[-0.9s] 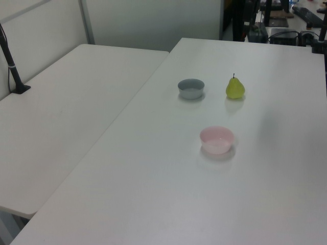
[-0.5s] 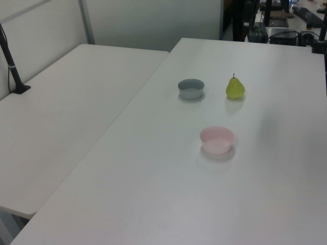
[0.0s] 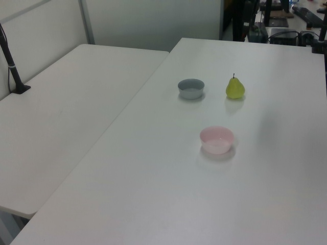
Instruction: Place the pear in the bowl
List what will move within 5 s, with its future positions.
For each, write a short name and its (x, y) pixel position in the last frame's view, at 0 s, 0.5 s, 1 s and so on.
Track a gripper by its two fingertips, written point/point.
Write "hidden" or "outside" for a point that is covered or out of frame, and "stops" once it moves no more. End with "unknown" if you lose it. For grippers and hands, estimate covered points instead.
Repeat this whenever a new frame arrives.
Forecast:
green pear: (235, 88) (235, 88) (235, 88) (235, 88) (235, 88) (235, 88) (235, 89) (234, 83) (235, 69) (238, 54) (235, 48)
gripper: (251, 25)/(246, 33) (249, 29)/(247, 37) (239, 35)/(241, 45) (240, 54)/(240, 64) (239, 70)/(236, 81) (237, 78)/(234, 89) (236, 84)/(234, 90) (235, 80)/(234, 86) (236, 64)/(235, 70) (241, 46)/(239, 52) (238, 41)/(236, 47)

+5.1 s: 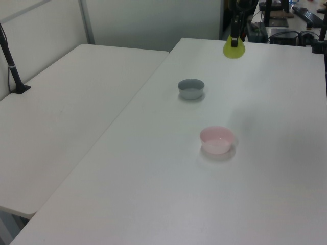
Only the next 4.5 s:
green pear: (234, 47) (227, 59) (226, 89) (222, 113) (217, 128) (214, 135) stops
gripper: (236, 41)/(234, 46) (229, 52)/(228, 57) (228, 83)/(227, 89) (221, 109)/(221, 116) (216, 125)/(215, 132) (215, 121)/(213, 133) (224, 89)/(221, 101) (240, 49)/(234, 58) (251, 31)/(244, 39) (250, 24)/(245, 32)

